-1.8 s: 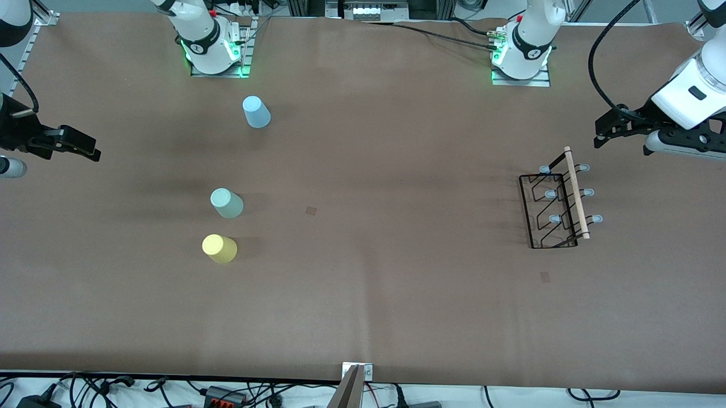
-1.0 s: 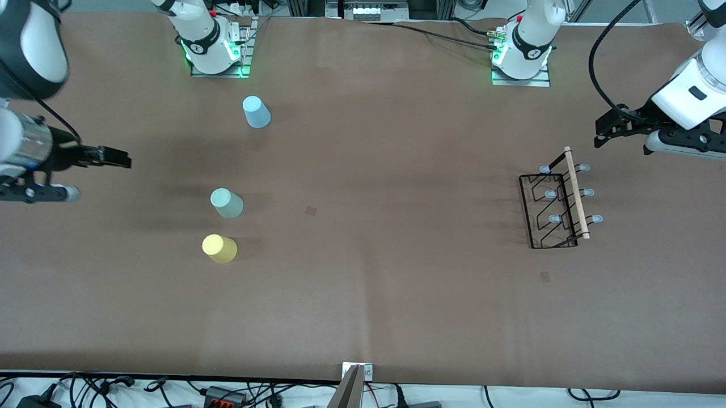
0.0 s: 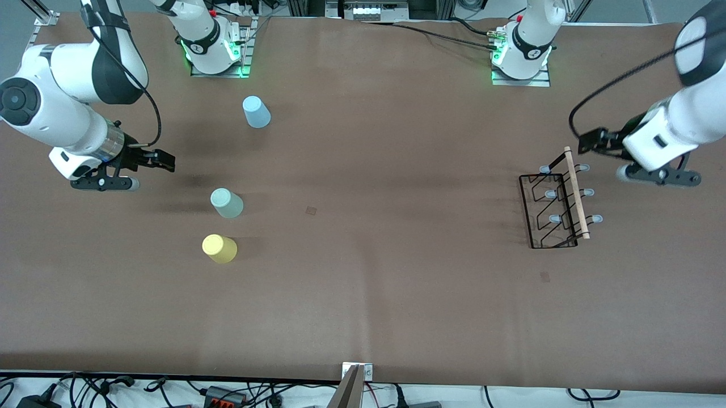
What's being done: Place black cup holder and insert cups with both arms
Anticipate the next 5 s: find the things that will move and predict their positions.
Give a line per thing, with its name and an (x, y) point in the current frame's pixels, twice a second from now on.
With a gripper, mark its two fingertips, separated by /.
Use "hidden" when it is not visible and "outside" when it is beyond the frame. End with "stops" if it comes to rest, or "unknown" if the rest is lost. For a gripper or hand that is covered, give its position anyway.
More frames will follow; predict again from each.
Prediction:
black wire cup holder with wooden handle: (558, 204) (558, 204) (558, 204) (558, 204) (554, 204) (516, 203) (479, 203) (404, 196) (378, 191) (373, 186) (372, 185)
pale green cup: (227, 203) (227, 203) (227, 203) (227, 203) (227, 203) (227, 203) (227, 203) (227, 203) (227, 203) (226, 204) (216, 192)
robot's left gripper: (581, 150)/(622, 155) (570, 185)/(608, 185) (562, 193)/(596, 192) (568, 195)/(582, 194) (571, 193)/(577, 193) (567, 190)/(574, 191) (492, 184)/(499, 185) (406, 176)/(412, 176) (374, 173)/(380, 173) (366, 175)/(381, 175) (385, 173)/(422, 176)
robot's right gripper: (137, 168)/(171, 169) (145, 173)/(178, 174) (152, 179)/(183, 180) (166, 183)/(197, 183) (187, 202)/(216, 206) (202, 201)/(231, 204) (208, 202)/(236, 205) (211, 201)/(238, 204) (210, 201)/(237, 205) (213, 202)/(235, 205) (205, 193)/(226, 196)

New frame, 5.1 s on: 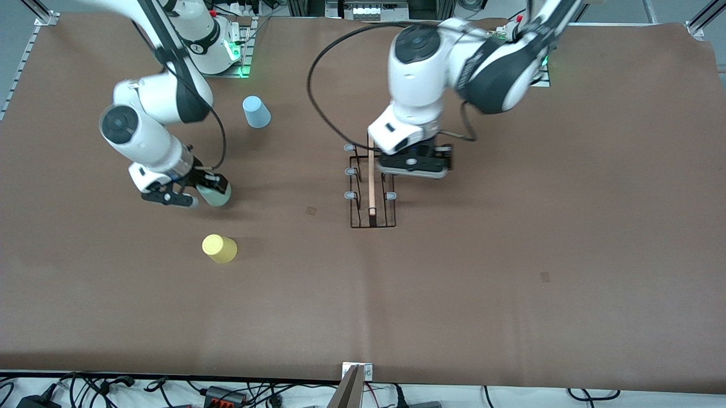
pale green cup: (214, 190) (219, 173) (302, 146) (341, 143) (348, 146) (351, 153) stops
robot's left gripper: (396, 172)/(433, 176) (491, 169)/(536, 177) (568, 155)/(615, 162) (594, 135)/(641, 142) (606, 134)/(652, 137) stops
robot's right gripper: (201, 188)/(222, 192) (206, 168)/(229, 173) (294, 134)/(315, 143) (332, 138)/(352, 146) (336, 137)/(356, 145) (326, 141)/(354, 153) (222, 186)/(255, 192) (196, 222)/(230, 223) (192, 245)/(225, 245) (198, 247)/(230, 247) (205, 250)/(235, 250)

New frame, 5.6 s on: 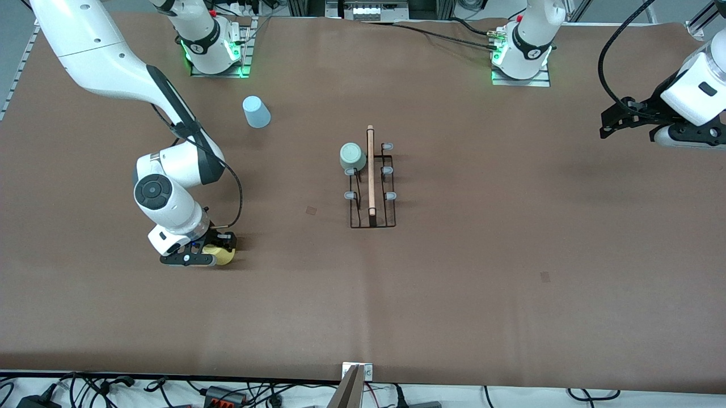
yellow cup: (218, 250) (211, 241) (291, 201) (312, 200) (332, 200) (352, 199) stops
robot's right gripper: (206, 249)/(229, 249) (198, 238)/(221, 240) (281, 192)/(304, 200) (329, 187)/(351, 195) (331, 191)/(352, 199) (311, 191)/(341, 204) (164, 168)/(202, 179) (19, 141)/(63, 149) (16, 130)/(61, 135) (12, 136)/(60, 143) (15, 137)/(63, 143)

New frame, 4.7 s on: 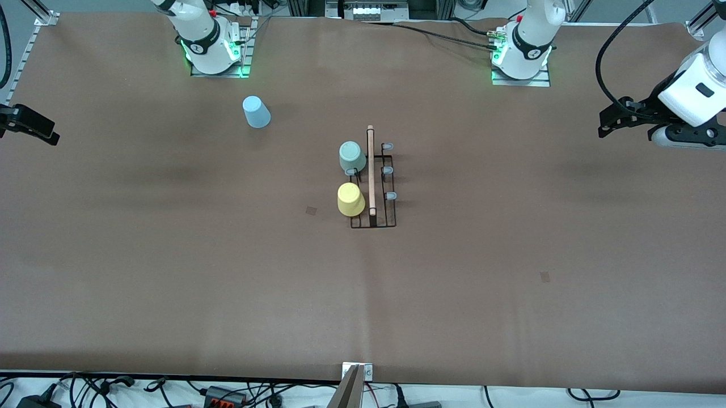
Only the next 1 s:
robot's right gripper: (6, 134)/(55, 141) (16, 137)/(64, 143) (27, 139)/(74, 143)

